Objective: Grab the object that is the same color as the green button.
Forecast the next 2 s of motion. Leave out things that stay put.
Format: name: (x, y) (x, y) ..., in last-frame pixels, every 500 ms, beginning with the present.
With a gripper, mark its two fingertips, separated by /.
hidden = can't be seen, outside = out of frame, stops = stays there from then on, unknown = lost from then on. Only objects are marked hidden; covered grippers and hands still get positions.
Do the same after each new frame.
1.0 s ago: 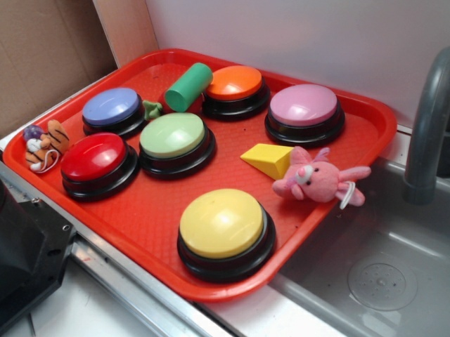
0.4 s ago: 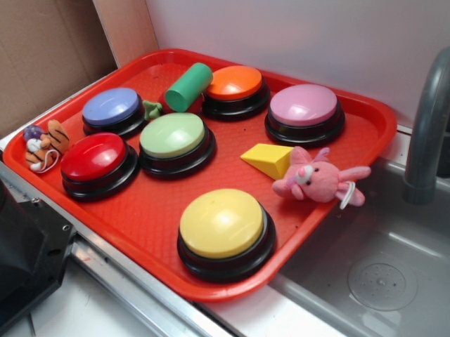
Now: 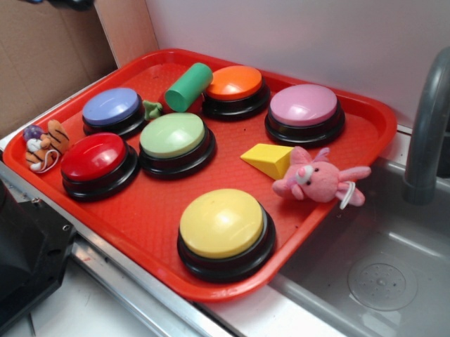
green cylinder block: (188, 87) (188, 87) (188, 87) (187, 81) (184, 70)
robot's right gripper: (48, 7)/(86, 12) (102, 39)/(149, 45) (144, 75)/(191, 82) (156, 99)/(202, 106) (160, 96)/(197, 102)

